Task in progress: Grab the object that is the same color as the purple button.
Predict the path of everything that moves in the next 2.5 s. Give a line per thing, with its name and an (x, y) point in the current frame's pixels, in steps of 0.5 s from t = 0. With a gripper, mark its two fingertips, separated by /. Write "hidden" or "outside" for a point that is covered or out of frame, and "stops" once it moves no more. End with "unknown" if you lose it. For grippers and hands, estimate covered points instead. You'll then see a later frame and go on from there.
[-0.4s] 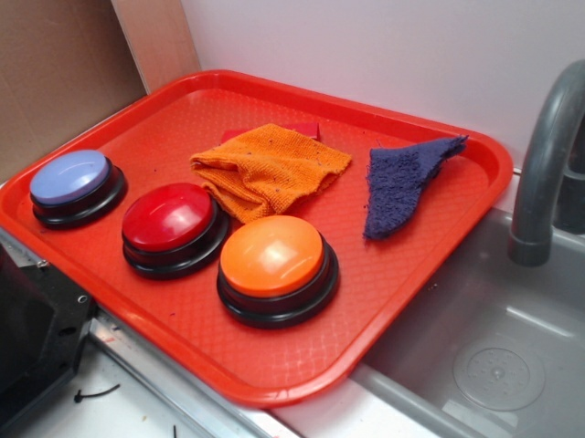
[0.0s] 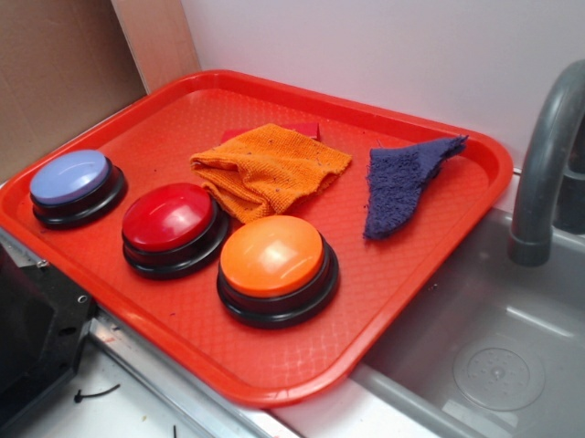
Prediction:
robot's right gripper: outside (56, 6)/(121, 4) (225, 85)/(308, 85) (329, 155)/(407, 159) (353, 192)/(428, 200) (378, 202)/(437, 209)

